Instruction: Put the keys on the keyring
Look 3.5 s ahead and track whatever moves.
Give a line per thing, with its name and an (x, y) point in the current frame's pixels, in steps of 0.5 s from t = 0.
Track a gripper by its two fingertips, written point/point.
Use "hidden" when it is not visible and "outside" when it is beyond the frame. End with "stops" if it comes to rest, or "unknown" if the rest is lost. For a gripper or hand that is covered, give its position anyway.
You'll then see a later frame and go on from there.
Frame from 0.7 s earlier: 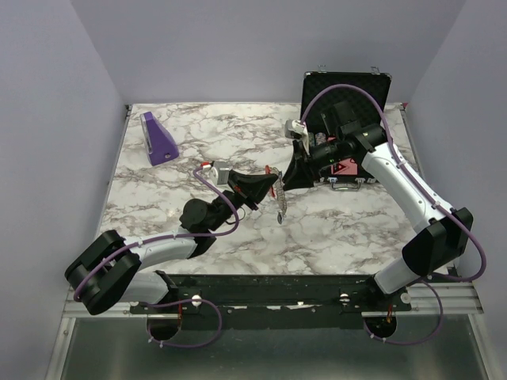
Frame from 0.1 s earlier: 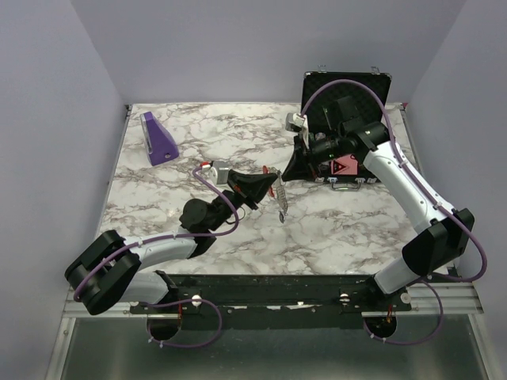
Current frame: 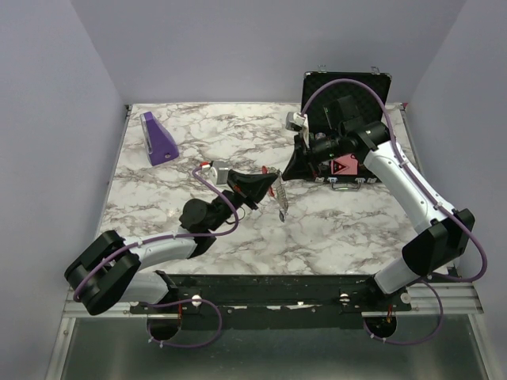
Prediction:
metal keyring with red handle and keys: (278, 191) (271, 161) (264, 132) (275, 132) (279, 152) (282, 173) (281, 175) (280, 178)
robot's left gripper: (277, 174)/(277, 174) (266, 168)/(266, 168) (259, 118)/(259, 118) (277, 121)/(277, 121) (275, 142)/(275, 142) (281, 180)/(287, 179) (235, 158)/(258, 166) (182, 172)/(208, 181)
robot's right gripper: (283, 177)/(283, 176) (291, 185)/(291, 170) (304, 203)/(307, 189) (321, 195)/(327, 181) (322, 195)/(329, 180) (323, 198)/(331, 182) (326, 187)/(336, 171) (345, 141)/(372, 137)

